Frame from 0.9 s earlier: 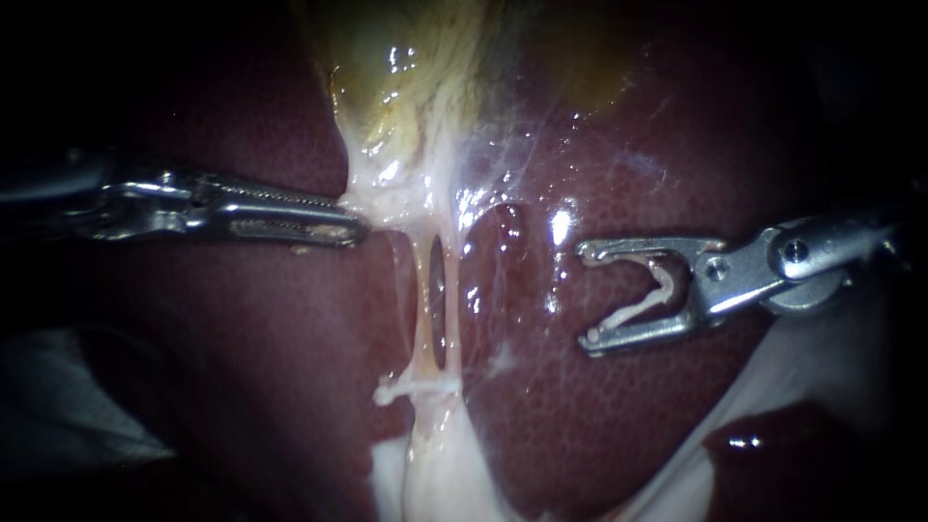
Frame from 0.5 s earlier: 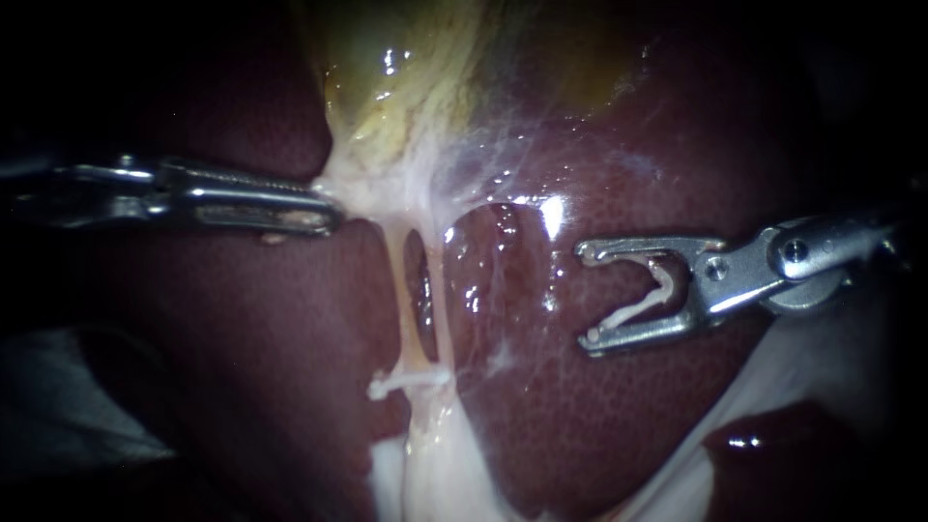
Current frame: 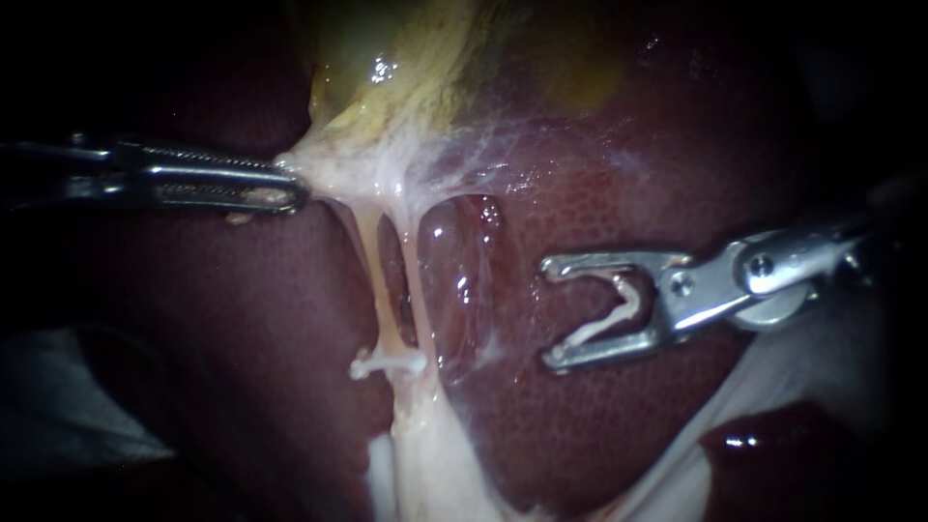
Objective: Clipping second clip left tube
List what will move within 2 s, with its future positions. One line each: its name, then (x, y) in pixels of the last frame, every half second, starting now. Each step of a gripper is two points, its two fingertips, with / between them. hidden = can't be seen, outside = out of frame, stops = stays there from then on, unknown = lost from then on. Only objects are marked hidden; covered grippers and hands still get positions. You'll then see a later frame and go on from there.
white surgical clip: (603, 312) (492, 335) (442, 351) (408, 365) (380, 377)
right gripper: (541, 268)/(547, 362) (437, 300)/(434, 387) (388, 317)/(387, 400) (352, 331)/(357, 412) (323, 342)/(332, 421)

